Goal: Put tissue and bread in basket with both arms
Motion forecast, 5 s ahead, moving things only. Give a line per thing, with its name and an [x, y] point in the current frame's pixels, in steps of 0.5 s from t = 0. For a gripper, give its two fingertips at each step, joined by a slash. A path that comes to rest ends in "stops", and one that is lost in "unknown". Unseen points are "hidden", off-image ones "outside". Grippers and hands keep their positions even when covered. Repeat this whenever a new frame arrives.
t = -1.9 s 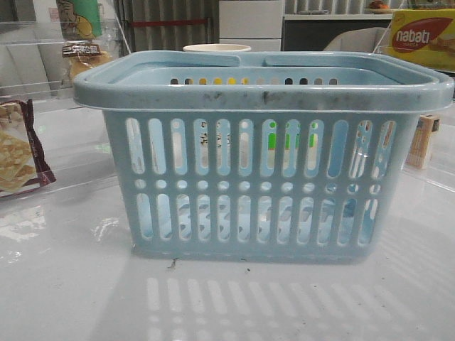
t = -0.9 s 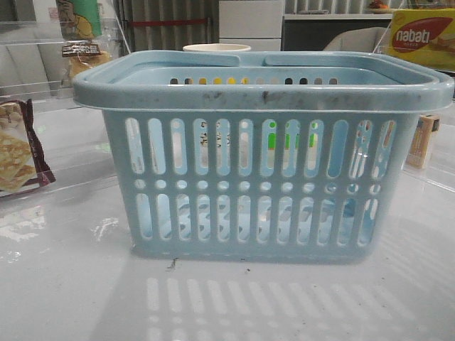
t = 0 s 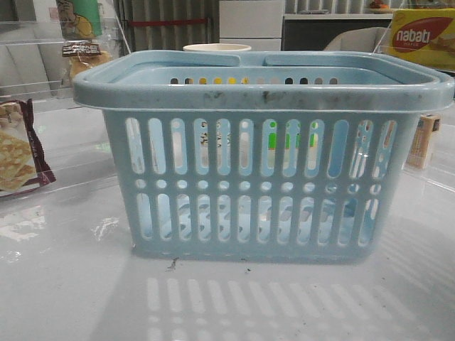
black tissue pack: hidden hidden hidden hidden hidden hidden hidden [287, 43] [267, 119] [295, 169] [324, 219]
right gripper: outside outside outside outside outside outside outside [274, 43]/[303, 38] [247, 81]/[290, 80] outside outside

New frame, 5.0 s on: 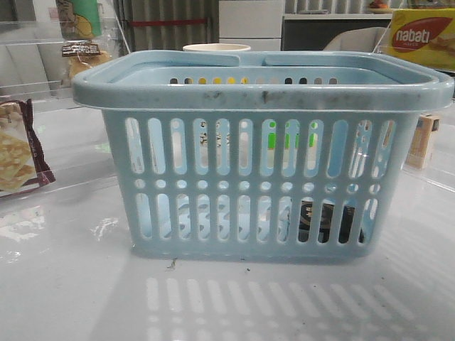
bread in clear wrapper: [87, 62] [87, 62] [87, 62] [87, 62] [87, 62] [83, 54] [120, 21] [190, 37] [228, 156] [218, 181] [218, 181]
left gripper: outside outside [58, 43]/[0, 36] [77, 44]/[21, 40] [94, 61]/[50, 63] [83, 54]/[57, 53] outside [233, 60]/[201, 53] [240, 57]/[198, 49] outside outside

